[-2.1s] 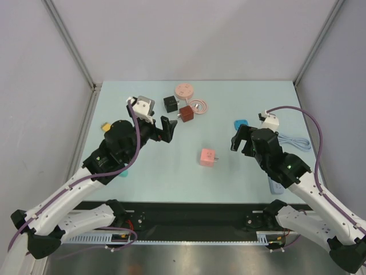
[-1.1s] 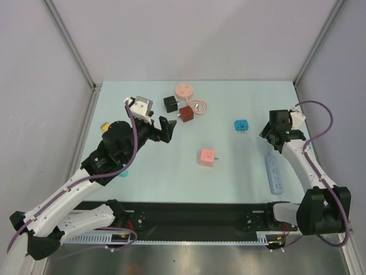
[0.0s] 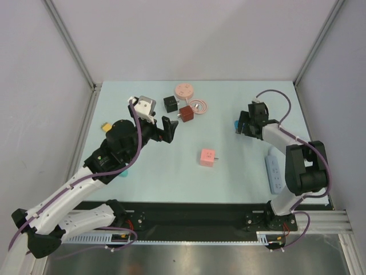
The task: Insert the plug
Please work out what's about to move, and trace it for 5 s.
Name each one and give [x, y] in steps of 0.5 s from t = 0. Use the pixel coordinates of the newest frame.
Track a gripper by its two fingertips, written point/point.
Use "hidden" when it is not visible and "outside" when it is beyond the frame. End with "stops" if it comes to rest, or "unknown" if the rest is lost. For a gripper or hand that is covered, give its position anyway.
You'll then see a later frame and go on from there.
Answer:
blue plug adapter: [241, 125] [241, 125] [238, 127] [215, 129] [205, 141] [198, 150] [178, 139] [156, 127] hidden [91, 159] [108, 150]
teal triangular power strip: [114, 162] [114, 162] [114, 162] [114, 162] [114, 162] [114, 162] [114, 162] [114, 162] [114, 162] [116, 160] [127, 154]
robot's left gripper: [156, 112]/[177, 121] [156, 112]/[177, 121] [157, 113]/[178, 121] [168, 113]/[183, 117] [191, 136]/[200, 139] [197, 148]/[202, 149] [197, 152]/[199, 152] [125, 116]/[128, 115] [74, 149]/[76, 147] [83, 166]/[84, 164] [115, 151]/[117, 149]
robot's right gripper: [240, 131]/[255, 134] [236, 128]/[251, 127] [234, 129]/[245, 127] [211, 138]/[223, 131] [201, 149]/[211, 139] [195, 157]/[203, 146] [194, 161]/[204, 149] [178, 142]/[192, 140] [161, 153]/[174, 151] [152, 162]/[165, 159] [159, 160]/[172, 158]

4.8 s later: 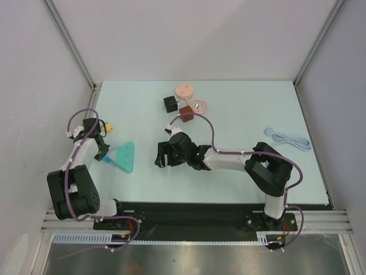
blue plug adapter: [105, 157] [115, 135] hidden [149, 136] [148, 138] hidden hidden hidden hidden hidden hidden
teal triangular power strip: [122, 157] [137, 149] [140, 148] [140, 148] [140, 148] [139, 147] [136, 145] [132, 144] stops
robot's left gripper: [101, 158]/[103, 156] [115, 134]/[117, 133] [144, 125]/[146, 127] [150, 135]/[151, 136] [150, 137]/[152, 139] [148, 137]/[149, 139] [144, 136]/[145, 137] [140, 134]/[141, 136] [138, 135]/[141, 138] [138, 135]/[141, 138] [136, 136]/[139, 139]
robot's right gripper: [156, 162]/[169, 159] [169, 161]/[183, 158] [193, 152]/[206, 150] [197, 155]/[211, 153] stops

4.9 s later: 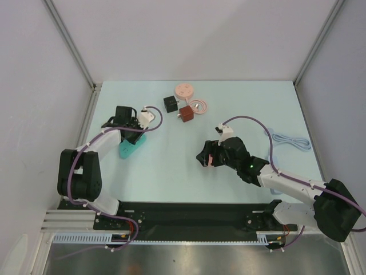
teal triangular power strip: [131, 144] [132, 142] [130, 138] [126, 132] [123, 127] [132, 132] [149, 145] [152, 144] [148, 141] stops
robot's left gripper: [136, 136]/[139, 139] [137, 135]/[139, 137] [135, 131]/[137, 134] [131, 127]/[133, 129] [128, 120]/[130, 122] [134, 125]/[136, 127] [159, 143]/[161, 145] [159, 140]/[160, 142] [154, 137]/[155, 139] [152, 135]/[153, 138] [151, 134]/[153, 136]
robot's right gripper: [197, 156]/[211, 154] [199, 156]/[212, 154] [199, 157]/[212, 155] [200, 157]/[213, 155] [200, 156]/[212, 154] [201, 154]/[214, 153] [202, 154]/[214, 153] [201, 155]/[212, 154] [178, 136]/[183, 138] [166, 139]/[167, 139] [157, 135]/[160, 137]

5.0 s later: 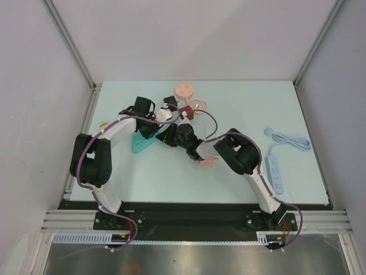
blue plug adapter: hidden hidden hidden hidden hidden [184, 135] [187, 142] [189, 143] [190, 144] [190, 143] [188, 139]
robot's left gripper: [151, 134]/[153, 136] [149, 132]/[151, 134] [143, 128]/[145, 130] [142, 127]/[144, 129] [171, 114]/[173, 116] [188, 137]/[188, 140] [192, 146]/[192, 149] [193, 147]/[193, 149] [193, 148]/[193, 150] [193, 146]/[193, 149] [194, 141]/[194, 144]
robot's right gripper: [157, 136]/[160, 137] [155, 132]/[157, 133] [151, 130]/[153, 130] [152, 132]/[155, 134] [181, 137]/[184, 136] [195, 156]/[193, 142] [189, 155]/[191, 140] [191, 159]/[192, 144] [192, 156]/[192, 146] [192, 151]/[192, 150] [193, 157]/[195, 145]

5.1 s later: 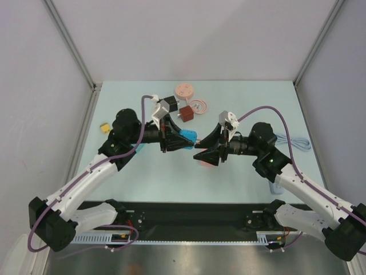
blue plug adapter: [188, 139] [185, 132] [188, 133] [189, 133] [189, 133] [188, 134] [187, 135] [186, 135] [187, 136] [179, 115] hidden
robot's left gripper: [194, 140]/[194, 142] [193, 131]/[193, 134] [196, 131]/[196, 135] [197, 133]/[197, 136] [198, 131]/[198, 139] [197, 130]/[197, 139] [197, 130]/[197, 138] [197, 131]/[197, 137] [197, 133]/[197, 136] [185, 113]/[187, 116] [146, 116]/[149, 118]
robot's right gripper: [193, 156]/[194, 146] [191, 145]/[191, 137] [190, 144]/[190, 137] [190, 145]/[190, 136] [190, 141]/[190, 138] [189, 142]/[189, 139] [188, 143]/[188, 140] [187, 143]/[187, 140] [188, 142]/[188, 139] [201, 167]/[201, 149] [207, 169]/[212, 151]

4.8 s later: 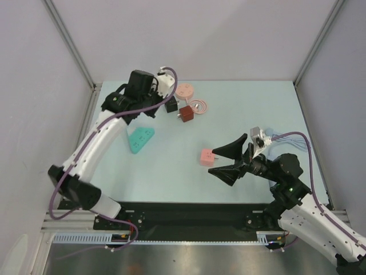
teal triangular power strip: [140, 139] [140, 139] [140, 139] [140, 139] [140, 138] [140, 137] [140, 137] [139, 137] [137, 135] [134, 132] [132, 130]
robot's left gripper: [154, 105]/[157, 108] [146, 124]/[148, 126] [148, 129]/[150, 131] [144, 130]/[146, 132] [144, 130]/[146, 132] [144, 129]/[146, 131] [145, 129]/[147, 130] [146, 129]/[147, 131] [143, 128]/[145, 130] [139, 126]/[141, 128] [139, 125]/[141, 127]

